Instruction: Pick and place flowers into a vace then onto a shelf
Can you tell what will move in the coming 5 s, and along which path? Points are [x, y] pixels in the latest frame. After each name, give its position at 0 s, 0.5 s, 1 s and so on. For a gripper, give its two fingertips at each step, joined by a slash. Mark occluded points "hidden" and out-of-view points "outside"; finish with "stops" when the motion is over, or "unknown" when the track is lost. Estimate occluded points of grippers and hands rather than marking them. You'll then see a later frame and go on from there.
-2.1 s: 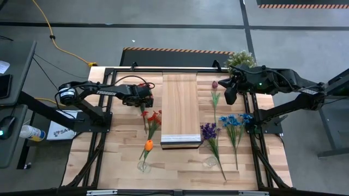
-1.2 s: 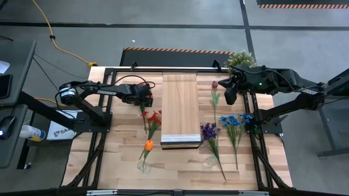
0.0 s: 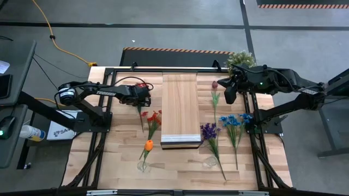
dense red flower bunch: [141, 101] [138, 100] [135, 97] [132, 88] [129, 78] [125, 74] [122, 73] [126, 80] [123, 100] [112, 126] [115, 138]
robot's left gripper: [134, 101]/[141, 102] [136, 100]/[137, 100] [135, 99]/[136, 99] [132, 89]/[133, 89] [133, 79]/[134, 79] [131, 77]/[131, 78] [126, 80]/[126, 80] [134, 89]/[133, 90] [124, 103]/[122, 105] [118, 134]/[116, 136] [120, 144]/[119, 146]

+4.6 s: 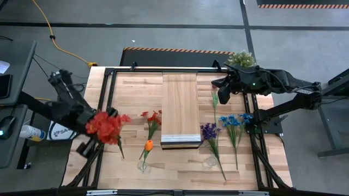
dense red flower bunch: [110, 131] [116, 140] [121, 148] [122, 159] [123, 170] [130, 167] [133, 164] [135, 159] [136, 158] stops
robot's left gripper: [117, 138]/[116, 140] [123, 144]/[123, 146] [128, 151]/[128, 153] [129, 160]/[129, 162] [131, 168]/[130, 171] [137, 165]/[137, 167] [138, 163]/[138, 165] [140, 160]/[139, 163] [140, 158]/[140, 162] stops

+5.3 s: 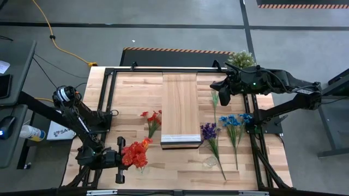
dense red flower bunch: [136, 156] [139, 156] [140, 158] [141, 162] [144, 163] stops
robot's left gripper: [141, 155]/[141, 160] [141, 151]/[141, 162] [141, 152]/[141, 166] [136, 153]/[137, 167] [130, 153]/[131, 167] [127, 152]/[129, 166] [126, 150]/[127, 165] [119, 134]/[120, 149] [113, 108]/[112, 120] [113, 102]/[112, 112] [121, 114]/[118, 124]
robot's right gripper: [210, 86]/[210, 86] [210, 86]/[210, 86] [210, 86]/[210, 86] [210, 86]/[210, 86] [211, 85]/[211, 85] [211, 85]/[211, 85] [211, 85]/[211, 85] [211, 86]/[211, 86] [211, 85]/[211, 85] [211, 81]/[211, 81] [210, 75]/[210, 75]

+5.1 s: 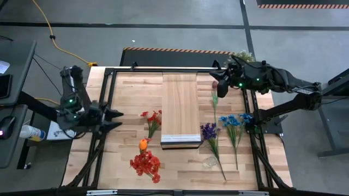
robot's left gripper: [123, 114]/[121, 124] [134, 116]/[136, 123] [136, 120]/[140, 126] [139, 123]/[144, 130] [143, 124]/[148, 130] [141, 127]/[147, 132] [139, 133]/[146, 138] [140, 134]/[147, 138] [143, 133]/[150, 138] [146, 137]/[152, 142] [144, 134]/[151, 139]

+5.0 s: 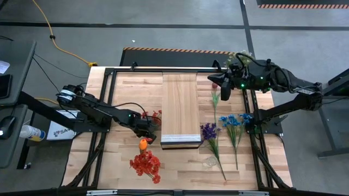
loose red flower spray: [151, 128] [151, 128] [149, 127] [147, 125] [142, 119] [133, 106] [130, 89] [129, 76] [129, 75] [130, 74] [108, 99]
robot's left gripper: [144, 134]/[151, 139] [142, 132]/[149, 137] [140, 131]/[147, 136] [140, 131]/[143, 133] [138, 128]/[139, 129] [129, 116]/[131, 116] [127, 101]/[128, 101] [128, 87]/[129, 88] [126, 82]/[127, 83] [129, 95]/[128, 96] [121, 126]/[120, 127]

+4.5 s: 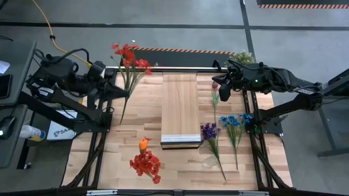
loose red flower spray: [130, 74] [108, 99] [96, 122] [98, 142] [101, 161] [104, 175] [108, 178] [112, 180] [116, 175] [120, 169] [123, 164]
robot's left gripper: [129, 95]/[128, 96] [121, 126]/[120, 127] [105, 141]/[105, 143] [113, 165]/[113, 167] [116, 176]/[116, 178] [116, 184]/[116, 187] [117, 186]/[117, 188] [119, 186]/[119, 188] [125, 175]/[125, 177] [131, 166]/[131, 168] [132, 162]/[133, 164]

